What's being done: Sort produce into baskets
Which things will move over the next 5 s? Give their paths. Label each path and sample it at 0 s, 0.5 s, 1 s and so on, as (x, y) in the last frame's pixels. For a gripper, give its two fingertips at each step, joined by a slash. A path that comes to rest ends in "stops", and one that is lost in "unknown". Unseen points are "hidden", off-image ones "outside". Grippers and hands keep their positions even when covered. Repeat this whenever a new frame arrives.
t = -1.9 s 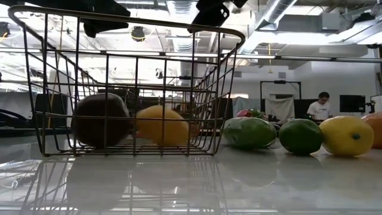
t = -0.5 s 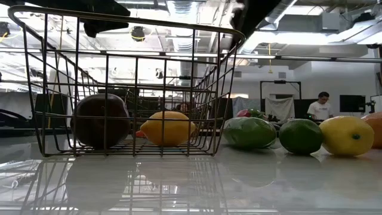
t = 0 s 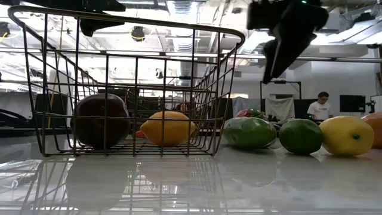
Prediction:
light green lime: (255, 124) (255, 124) (255, 124) (255, 124) (255, 124) (255, 124) (256, 125) (259, 127) (261, 126) (241, 69) (191, 24)
red apple: (247, 125) (247, 125) (247, 125) (247, 125) (247, 125) (247, 125) (247, 125) (247, 125) (246, 125) (238, 127) (247, 126)
robot's right gripper: (274, 77)/(266, 84) (293, 93)/(285, 101) (279, 83)/(273, 95) (281, 78)/(272, 94) (284, 83)/(276, 95) (294, 109)/(278, 112) (274, 125)/(255, 116) (272, 143)/(254, 131) (269, 134)/(256, 126) (241, 74)/(237, 71) (190, 20)/(186, 35)

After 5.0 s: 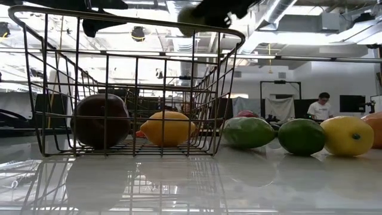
deep yellow lemon: (168, 128) (160, 128) (153, 128) (149, 128) stops
light green lime: (191, 21) (188, 64) (184, 106) (182, 132) stops
red apple: (247, 126) (253, 126) (260, 126) (265, 126) (265, 126) (265, 123) (258, 110) (250, 97) (237, 79) (216, 53) (194, 27)
robot's right gripper: (191, 18)/(187, 33) (204, 28)/(197, 45) (189, 44)/(183, 56) (179, 94)/(170, 96) (196, 55)/(192, 61) (257, 88)/(255, 85) (263, 125)/(262, 120) (262, 130)/(261, 124) (229, 73)/(232, 76) (204, 48)/(210, 57) (183, 3)/(186, 24)

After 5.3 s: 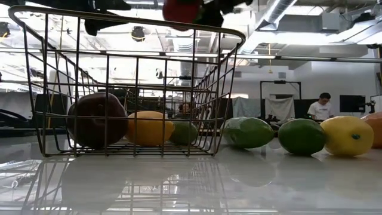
red apple: (181, 12) (151, 73) (128, 122) (131, 122) stops
green cucumber: (248, 133) (248, 133) (249, 132) (255, 129) (263, 131) (267, 130) (260, 104) (211, 72) (182, 62) (181, 99) hidden
dark green lime: (302, 137) (302, 137) (303, 137) (306, 137) (315, 136) (312, 137) stops
large yellow lemon: (347, 136) (347, 136) (348, 136) (352, 136) (366, 136) stops
robot's left gripper: (128, 21)/(129, 10) (128, 20)/(130, 10) (125, 20)/(126, 9) (125, 21)/(126, 10) (125, 22)/(126, 11) (125, 22)/(126, 11) (125, 21)/(126, 10) (125, 21)/(126, 11) (124, 22)/(126, 12) (124, 22)/(126, 12) (122, 25)/(124, 16)
robot's right gripper: outside/(177, 24) (176, 22)/(176, 43) (234, 73)/(237, 81) (235, 109)/(242, 114) (238, 129)/(245, 130) (255, 139)/(255, 136) (235, 99)/(238, 97) (192, 63)/(198, 62) (171, 56)/(178, 56) (172, 60)/(180, 60) (211, 64)/(216, 65)

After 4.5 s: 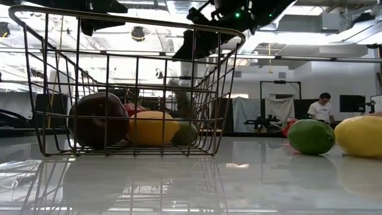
dark green lime: (312, 137) (312, 137) (312, 137) (312, 137) (312, 137) (306, 129) (299, 119) (292, 109) (246, 61) (206, 43) (174, 64)
robot's right gripper: (172, 60)/(180, 60) (211, 64)/(216, 65) (257, 77)/(252, 83) (273, 72)/(259, 84) (290, 74)/(271, 89) (332, 140)/(299, 134) (317, 153)/(293, 145) (303, 122)/(286, 117) (236, 69)/(235, 68) (193, 33)/(192, 46) (170, 47)/(168, 62)

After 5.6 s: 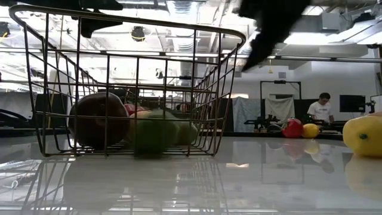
dark green lime: (154, 133) (172, 134) stops
large yellow lemon: (369, 136) (369, 136) (369, 136) (369, 136) (378, 136) (338, 104) (253, 59) (207, 63) (197, 98) (189, 125) (189, 125)
robot's right gripper: (247, 61)/(243, 72) (351, 93)/(307, 101) outside/(328, 111) outside/(326, 117) outside/(352, 149) outside/(349, 128) (244, 63)/(234, 63) (183, 32)/(180, 44) (183, 28)/(178, 45) (286, 80)/(278, 78) (372, 115)/(352, 112)

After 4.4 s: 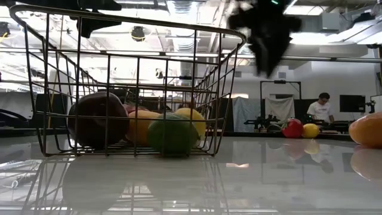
orange fruit: (376, 130) (376, 130) (377, 131) (335, 105) (242, 48) (190, 47) (189, 111) hidden hidden hidden hidden
red pomegranate: (292, 128) (292, 128) (292, 128) (292, 128) (292, 128) (292, 128) (292, 128) (292, 128) (303, 128) (314, 128) (325, 128)
robot's right gripper: (270, 77)/(260, 76) (360, 109)/(344, 108) outside/(376, 123) (367, 116)/(344, 109) (228, 31)/(230, 42) (178, 43)/(185, 45) (222, 81)/(228, 76) (269, 114)/(278, 109) (282, 117)/(292, 112) (290, 139)/(300, 133) (298, 134)/(306, 126)

